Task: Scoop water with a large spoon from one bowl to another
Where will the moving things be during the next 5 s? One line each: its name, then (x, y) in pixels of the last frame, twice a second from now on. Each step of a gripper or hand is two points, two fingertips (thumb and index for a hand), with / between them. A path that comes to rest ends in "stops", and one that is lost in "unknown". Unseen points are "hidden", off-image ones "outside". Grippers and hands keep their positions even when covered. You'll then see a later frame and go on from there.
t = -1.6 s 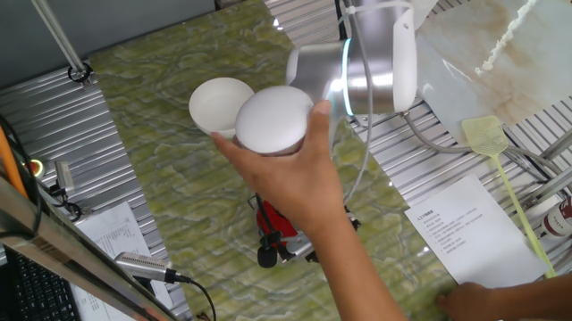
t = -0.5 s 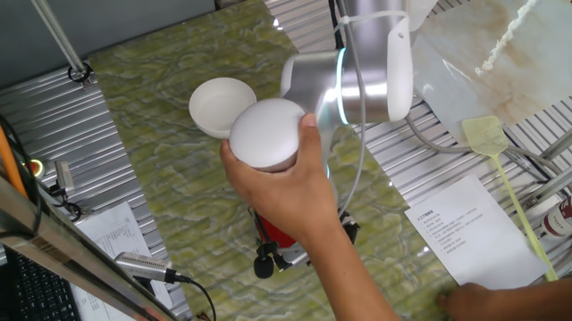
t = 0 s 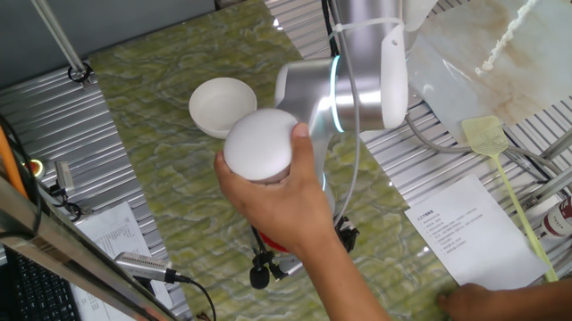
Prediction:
hand on the left: (301, 124)/(219, 152) (296, 131)/(215, 159) (291, 138)/(212, 166) (288, 147)/(210, 174) (286, 156)/(210, 182) (282, 161)/(206, 186) (277, 165)/(201, 189) (274, 168)/(197, 192) (276, 172)/(198, 195) (278, 179)/(198, 201) (262, 195)/(196, 209)

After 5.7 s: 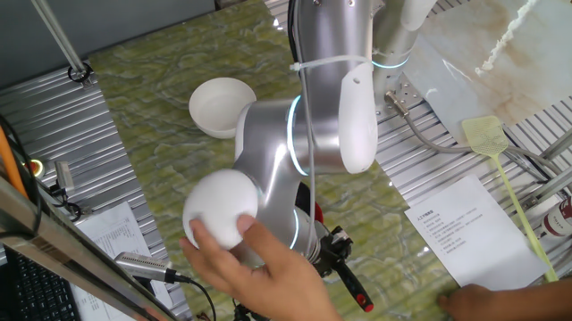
hand on the left: (241, 217)/(193, 220) (238, 232)/(192, 235) (238, 255)/(195, 255) outside outside outside outside outside outside outside outside

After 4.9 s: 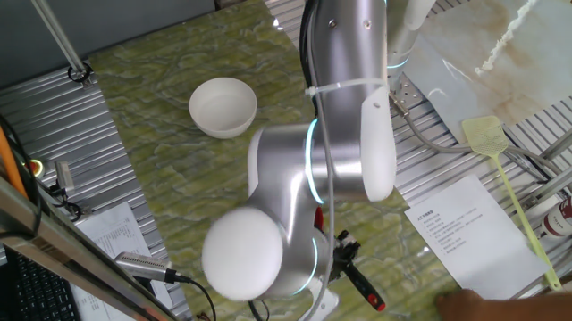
black ladle with red-tipped handle: (333, 249) (331, 244) (334, 241) (334, 241) (335, 236) stops
gripper: (349, 258)/(343, 264) (349, 254)/(343, 261) (354, 252)/(348, 259) (355, 249)/(349, 256) (357, 242)/(351, 249) (357, 240)/(352, 247) stops

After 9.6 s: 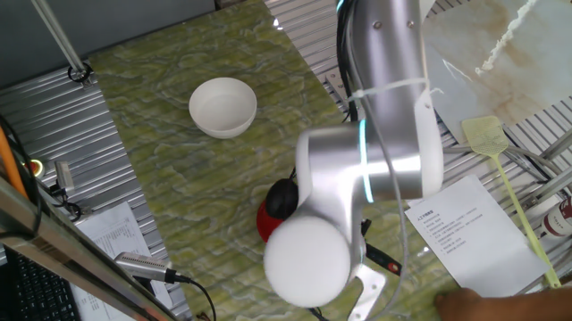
black ladle with red-tipped handle: (333, 228) (337, 228) (338, 226) (339, 225) (340, 220) (341, 214) (341, 214) (341, 213) stops
gripper: (357, 236)/(352, 244) (358, 233)/(355, 242) (361, 237)/(356, 245) (362, 229)/(357, 237) (364, 222)/(360, 230) (363, 219)/(360, 227) (364, 215)/(360, 223) (364, 217)/(361, 225) (363, 213)/(360, 222) stops

